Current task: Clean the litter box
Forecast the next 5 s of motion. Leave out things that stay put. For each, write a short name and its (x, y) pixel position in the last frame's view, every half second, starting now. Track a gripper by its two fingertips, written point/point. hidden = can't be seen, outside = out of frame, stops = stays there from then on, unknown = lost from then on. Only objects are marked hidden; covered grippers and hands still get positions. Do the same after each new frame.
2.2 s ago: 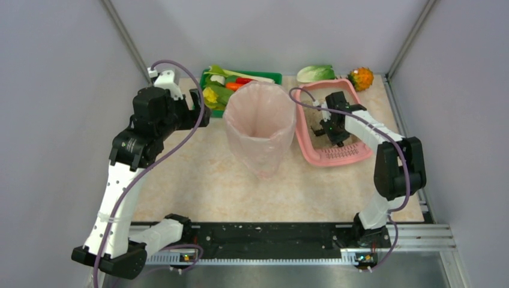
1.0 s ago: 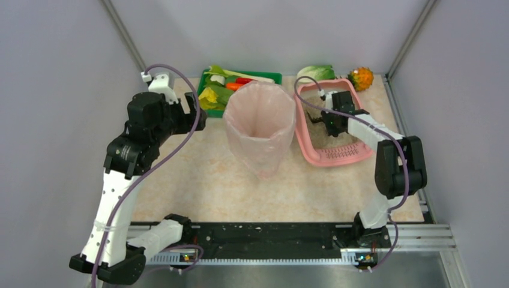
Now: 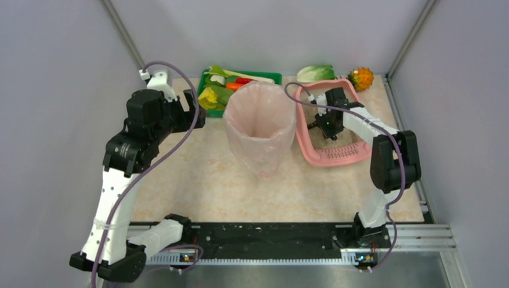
black slotted litter scoop: (320, 126) (314, 119) (312, 116) (316, 122) (320, 127) (319, 126) (316, 126) (312, 117) (307, 112) (313, 103) (321, 93)
pink litter box: (332, 123) (329, 118) (327, 115) (328, 116) (328, 117) (328, 117) (328, 117) (328, 117) (324, 115) stops
robot's right gripper: (325, 137)/(329, 135) (317, 128)/(321, 127) (315, 128)/(319, 128) (324, 125)/(328, 123) (334, 137)/(338, 135) (333, 137)/(336, 134) (325, 134)/(328, 132) (318, 128)/(322, 126) (312, 124)/(316, 123) (316, 129)/(320, 128) (323, 116)/(327, 115)

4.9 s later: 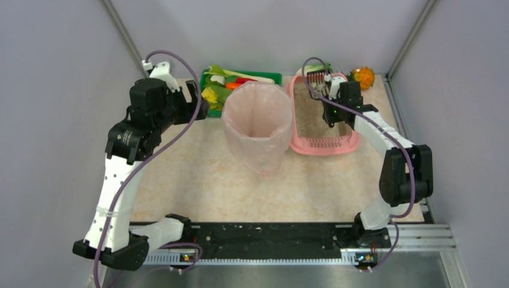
black slotted litter scoop: (321, 92) (323, 97) (325, 102) (327, 105) (330, 99) (326, 83) (315, 64) (292, 81) (271, 98) (268, 97) (267, 97)
robot's left gripper: (184, 108)/(208, 104) (184, 111)/(208, 107) (186, 112)/(209, 109) (183, 117)/(206, 114) (181, 119)/(205, 116) (180, 118)/(204, 116) (180, 118)/(204, 116) (180, 118)/(204, 116) (179, 118)/(203, 116) (177, 119)/(201, 116) (175, 121)/(199, 118)
robot's right gripper: (324, 117)/(327, 116) (325, 124)/(329, 123) (332, 129)/(336, 128) (334, 132)/(338, 131) (339, 130)/(344, 129) (347, 109)/(352, 107) (331, 95)/(335, 92) (303, 108)/(307, 105) (306, 110)/(307, 106) (300, 96)/(300, 92) (302, 88)/(301, 85)

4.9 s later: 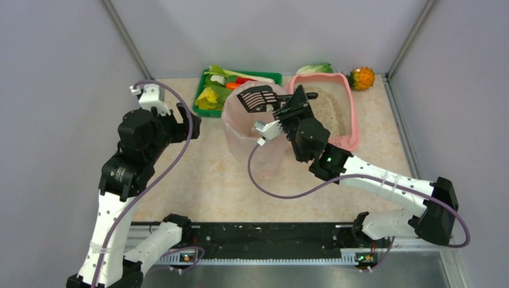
black slotted litter scoop: (266, 99) (271, 91) (275, 85) (280, 80) (278, 85) (276, 90) (270, 100) (255, 120) (253, 122) (258, 126) (277, 104)
robot's left gripper: (175, 121)/(199, 118) (173, 122)/(198, 119) (173, 122)/(198, 120) (176, 122)/(200, 119) (180, 122)/(203, 120) (200, 111)/(220, 110) (221, 99)/(232, 98) (226, 110)/(232, 108) (231, 116)/(231, 116) (235, 120)/(235, 120) (227, 119)/(235, 115)
robot's right gripper: (301, 89)/(300, 86) (301, 80)/(299, 76) (301, 79)/(300, 75) (314, 87)/(316, 82) (335, 95)/(340, 92) (320, 109)/(324, 106) (293, 132)/(296, 127) (285, 140)/(287, 135) (283, 140)/(285, 134) (284, 139)/(286, 133) (283, 132)/(285, 126)

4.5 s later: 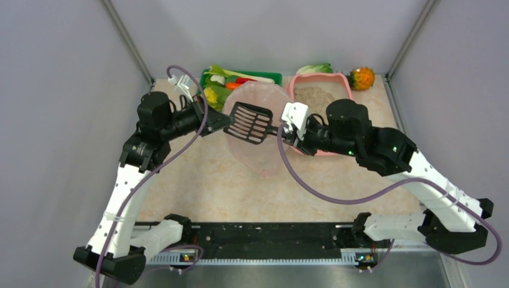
black slotted litter scoop: (258, 126) (279, 102) (300, 92) (319, 102) (312, 108) (307, 106) (304, 103) (302, 104) (303, 99) (305, 94) (316, 93)
pale litter clumps: hidden hidden hidden hidden hidden hidden hidden hidden hidden (301, 88) (311, 89)
robot's left gripper: (235, 120)/(235, 120) (225, 117)/(234, 114) (189, 106)/(207, 103) (183, 115)/(204, 111) (174, 116)/(200, 110) stops
robot's right gripper: (284, 139)/(285, 133) (284, 130)/(286, 125) (329, 99)/(334, 96) (330, 114)/(334, 111) (318, 116)/(322, 113) (313, 115)/(316, 113) (310, 109)/(313, 108) (308, 117)/(312, 116) (307, 115)/(310, 114) (309, 111)/(313, 110) (321, 112)/(324, 111)

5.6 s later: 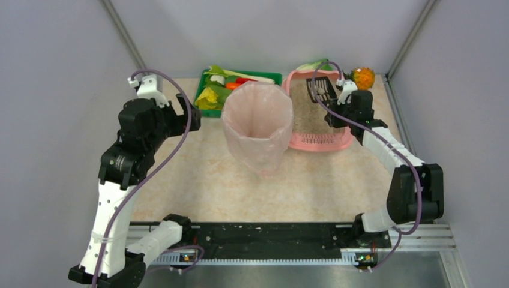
black slotted litter scoop: (324, 96) (321, 101) (317, 104) (319, 104) (320, 103) (321, 100) (327, 90) (329, 75) (301, 75) (281, 90) (272, 101)
pale litter clumps: (321, 92) (316, 97) (312, 101) (317, 103) (319, 103) (320, 100) (325, 89) (326, 74) (299, 76) (279, 92) (268, 104)
robot's right gripper: (326, 118)/(330, 117) (323, 124)/(327, 123) (321, 126)/(324, 126) (321, 127)/(325, 126) (326, 124)/(330, 123) (330, 122)/(334, 121) (335, 112)/(340, 111) (338, 101)/(343, 99) (318, 95)/(323, 92) (298, 112)/(301, 108) (303, 111)/(303, 106)

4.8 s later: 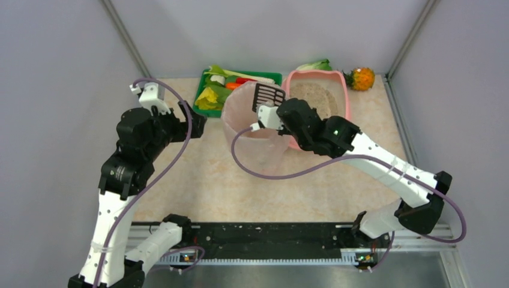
black slotted litter scoop: (272, 102) (271, 100) (271, 99) (272, 97) (279, 74) (318, 50) (324, 74) (321, 92) (318, 90) (295, 88) (256, 109)
robot's left gripper: (179, 120)/(204, 117) (177, 119)/(203, 116) (177, 119)/(202, 116) (176, 119)/(202, 116) (176, 120)/(202, 117) (176, 120)/(202, 117) (177, 120)/(202, 117) (178, 120)/(203, 117) (184, 120)/(208, 118) (204, 113)/(224, 111) (209, 112)/(227, 108)
robot's right gripper: (302, 114)/(303, 109) (301, 102)/(300, 97) (298, 96)/(296, 93) (301, 95)/(299, 92) (308, 88)/(310, 83) (333, 79)/(338, 76) (328, 99)/(333, 98) (320, 114)/(324, 115) (318, 111)/(322, 112) (313, 93)/(317, 91) (282, 132)/(284, 127)

